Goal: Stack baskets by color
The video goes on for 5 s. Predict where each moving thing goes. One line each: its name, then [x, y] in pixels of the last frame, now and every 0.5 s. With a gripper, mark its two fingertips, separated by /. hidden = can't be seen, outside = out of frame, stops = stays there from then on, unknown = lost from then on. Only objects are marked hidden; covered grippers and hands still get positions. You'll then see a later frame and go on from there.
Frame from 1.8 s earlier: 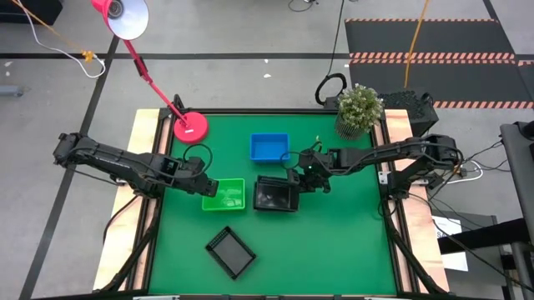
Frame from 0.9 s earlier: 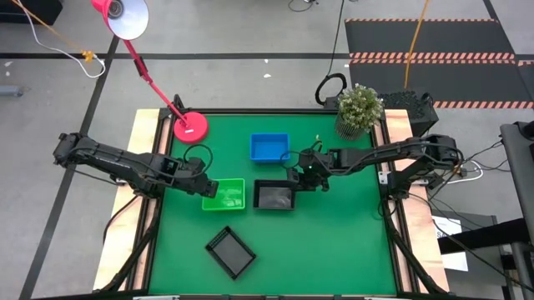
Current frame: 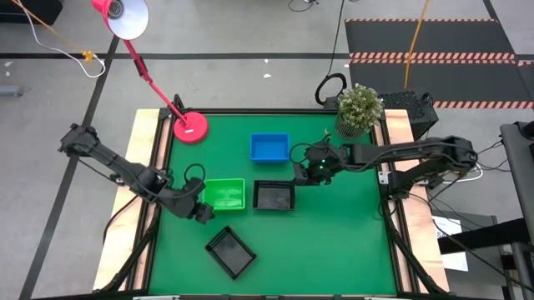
black plastic basket: [230, 253] [230, 253] [230, 253] [231, 251] [245, 229] [254, 180] [261, 162] [266, 168] [271, 174] [275, 180] [277, 185]
robot's left gripper: [208, 213]/[215, 216] [210, 233]/[217, 237] [210, 234]/[218, 239] [216, 238]/[216, 238] [227, 221]/[227, 221] [233, 177]/[233, 177] [241, 158]/[241, 158] [247, 161]/[248, 161] [251, 162]/[253, 163] [239, 165]/[249, 168] [229, 158]/[239, 164]
robot's right gripper: [290, 184]/[295, 185] [295, 185]/[298, 185] [299, 185]/[303, 184] [298, 188]/[301, 188] [289, 183]/[292, 185] [291, 177]/[294, 179] [287, 168]/[291, 169] [285, 162]/[289, 163] [290, 165]/[291, 165] [294, 181]/[294, 181] [295, 184]/[295, 184]

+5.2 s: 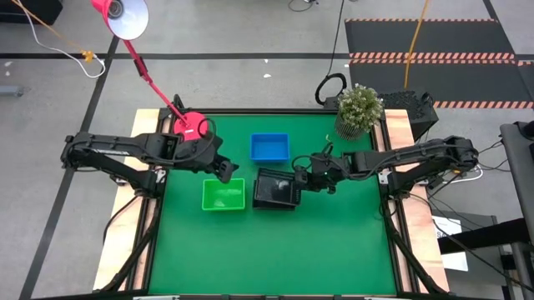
black plastic basket: [278, 187] [278, 188] [278, 189] [278, 190] [278, 191] [275, 194] [271, 196] stops
robot's left gripper: [230, 161]/[239, 167] [231, 161]/[238, 169] [231, 161]/[238, 169] [232, 160]/[237, 167] [232, 160]/[238, 167] [232, 160]/[238, 167] [231, 160]/[237, 167] [231, 162]/[235, 169] [234, 162]/[235, 164] [241, 166]/[241, 166] [227, 167]/[227, 167]
robot's right gripper: [295, 186]/[296, 187] [293, 190]/[293, 190] [295, 189]/[295, 189] [295, 189]/[296, 189] [295, 189]/[296, 189] [294, 190]/[299, 191] [292, 188]/[297, 189] [290, 184]/[292, 183] [310, 171]/[310, 171] [329, 175]/[329, 175] [333, 178]/[333, 178]

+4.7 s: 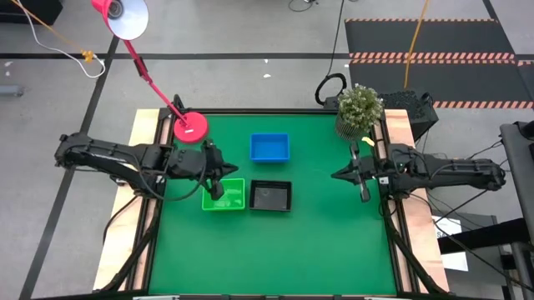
robot's left gripper: [238, 168]/[238, 168] [222, 165]/[222, 165] [218, 164]/[218, 164] [210, 162]/[210, 162] [204, 160]/[204, 160] [204, 160]/[204, 160] [204, 160]/[204, 160] [204, 160]/[204, 160] [204, 163]/[204, 163] [199, 164]/[199, 165] [202, 171]/[202, 171]
robot's right gripper: [331, 176]/[331, 176] [331, 180]/[331, 180] [329, 178]/[329, 178] [332, 170]/[332, 170] [336, 159]/[336, 159] [335, 160]/[335, 160] [333, 167]/[333, 167] [332, 177]/[332, 177] [333, 171]/[333, 171] stops

